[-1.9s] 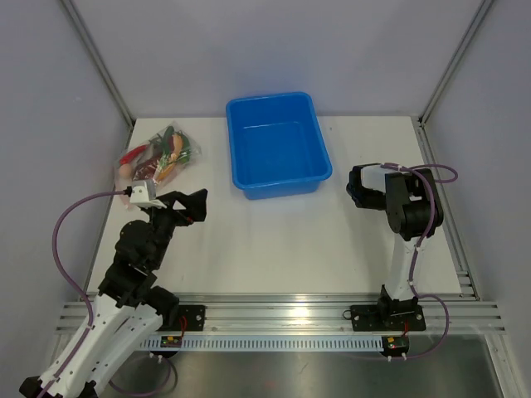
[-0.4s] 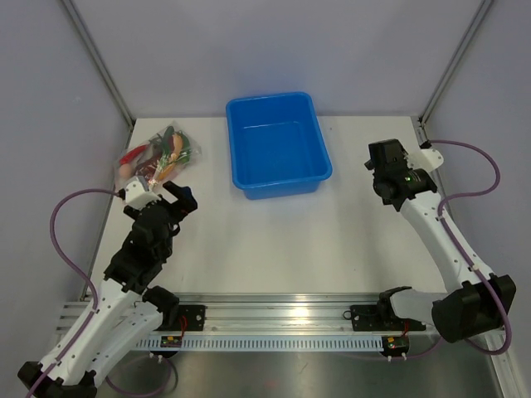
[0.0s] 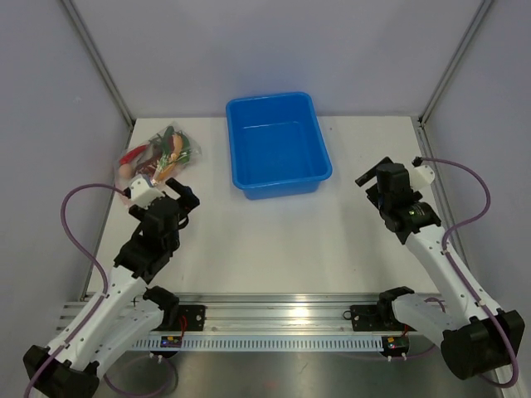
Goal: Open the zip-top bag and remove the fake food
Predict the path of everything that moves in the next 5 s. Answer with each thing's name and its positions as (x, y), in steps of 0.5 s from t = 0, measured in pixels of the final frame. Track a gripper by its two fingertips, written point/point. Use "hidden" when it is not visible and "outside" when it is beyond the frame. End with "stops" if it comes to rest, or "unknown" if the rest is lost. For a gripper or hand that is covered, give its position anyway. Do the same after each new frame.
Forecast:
clear zip-top bag of fake food: (155, 162) (155, 162) (155, 162) (155, 162) (155, 162) (155, 162) (155, 161) (156, 158) (161, 160) (171, 170) (182, 181)
robot's left gripper: (162, 205)/(186, 187) (160, 221)/(175, 198) (162, 227)/(169, 201) (157, 227)/(157, 202) (152, 221)/(151, 196) (143, 207)/(138, 183) (143, 197)/(140, 179) (145, 186)/(145, 186) (151, 176)/(151, 176) (163, 189)/(163, 189) (181, 196)/(181, 196)
robot's right gripper: (364, 177)/(384, 198) (358, 175)/(377, 196) (355, 175)/(374, 196) (354, 176)/(373, 196) (353, 176)/(371, 196) (352, 176)/(370, 195) (350, 176)/(368, 196) (350, 177)/(368, 196) (349, 177)/(367, 197) (346, 178)/(364, 197) (342, 179)/(360, 197)

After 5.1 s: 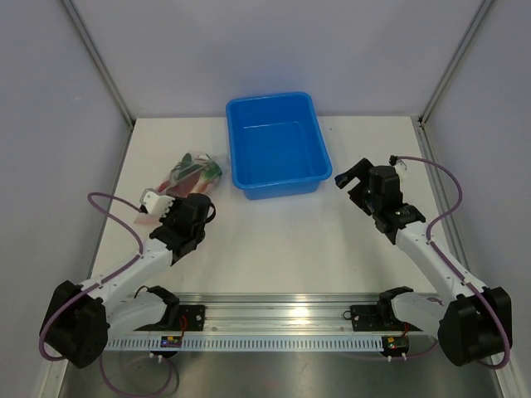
clear zip-top bag of fake food: (185, 184) (189, 194) (190, 196) stops
robot's right gripper: (337, 178)/(355, 195) (315, 178)/(333, 190) (313, 179)/(333, 190) (318, 168)/(338, 181) (322, 164)/(336, 173) (337, 163)/(345, 170) (340, 151)/(359, 169) (285, 170)/(305, 185) (238, 175)/(258, 191) (213, 175)/(234, 190) (218, 187)/(242, 183)

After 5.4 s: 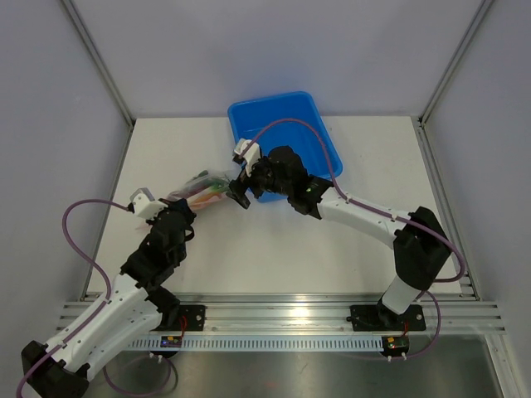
clear zip-top bag of fake food: (193, 197) (194, 197) (195, 197) (197, 198) (198, 200) (200, 207) (201, 213) stops
robot's left gripper: (182, 199)/(182, 199) (186, 203)/(186, 203) (191, 204)/(191, 204) (193, 204)/(193, 204) (189, 204)/(193, 200) (175, 202)/(193, 183) (158, 208)/(179, 194) (153, 214)/(176, 199) (149, 220)/(170, 202) stops
robot's right gripper: (227, 193)/(241, 169) (220, 200)/(223, 172) (207, 211)/(206, 184) (199, 209)/(198, 197) (197, 203)/(197, 203) (198, 196)/(198, 196) (199, 181)/(199, 181) (208, 206)/(211, 182) (213, 257)/(209, 237) (217, 257)/(211, 240) (211, 255)/(205, 241)

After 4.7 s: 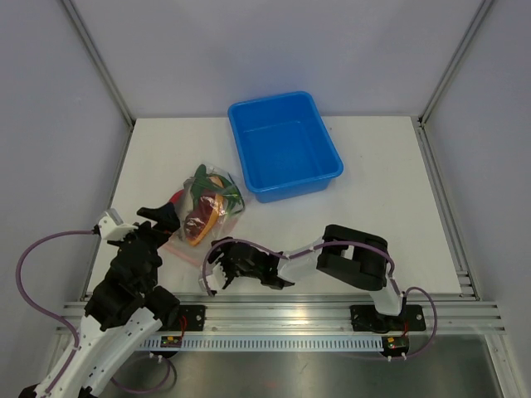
clear zip-top bag of fake food: (203, 213) (203, 214) (202, 217) (200, 222) (201, 227) (204, 232) (208, 231) (211, 228) stops
robot's left gripper: (148, 220)/(169, 203) (147, 221)/(168, 203) (147, 220)/(168, 203) (148, 217)/(170, 203) (167, 209)/(191, 207) (181, 205)/(205, 212) (196, 208)/(218, 220) (208, 210)/(227, 222) (218, 212)/(231, 219) (226, 216)/(228, 216) (224, 217)/(224, 217)
robot's right gripper: (218, 258)/(211, 243) (208, 250)/(206, 246) (201, 245)/(201, 245) (201, 243)/(201, 243) (212, 234)/(212, 234) (216, 235)/(216, 235) (224, 226)/(224, 226) (228, 215)/(228, 215) (228, 212)/(228, 212) (228, 212)/(228, 212) (230, 216)/(230, 215)

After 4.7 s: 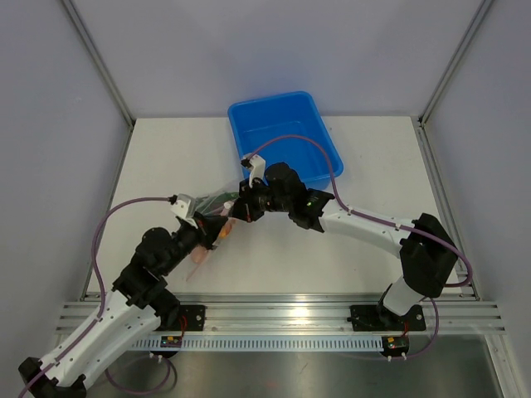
robot's left gripper: (226, 216)/(226, 216) (224, 218)/(224, 218) (226, 219)/(226, 219) (228, 220)/(228, 220) (230, 221)/(230, 221) (228, 220)/(231, 222) (221, 214)/(232, 222) (224, 215)/(235, 222) stops
robot's right gripper: (228, 213)/(228, 213) (235, 221)/(238, 215) (240, 225)/(246, 207) (236, 223)/(241, 204) (234, 216)/(235, 211) (235, 215)/(235, 215) (235, 219)/(235, 219) (234, 220)/(234, 220) (232, 221)/(232, 221) (232, 221)/(232, 221) (237, 212)/(237, 212)

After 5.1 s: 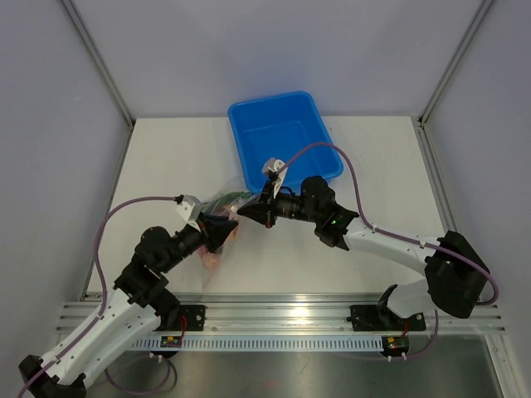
robot's left gripper: (235, 219)/(237, 221) (222, 212)/(232, 220) (221, 208)/(231, 215) (223, 205)/(231, 211) (227, 207)/(233, 211) (233, 211)/(234, 212) (232, 210)/(234, 212) (238, 213)/(239, 214) (244, 217)/(245, 219) (243, 222)/(244, 223) (242, 223)/(243, 225)
robot's right gripper: (238, 210)/(238, 210) (238, 211)/(238, 211) (236, 212)/(236, 212) (235, 214)/(235, 214) (234, 214)/(234, 214) (234, 214)/(234, 214) (234, 213)/(234, 213) (243, 212)/(243, 212) (245, 211)/(246, 209) (240, 219)/(244, 208) (238, 224)/(240, 214)

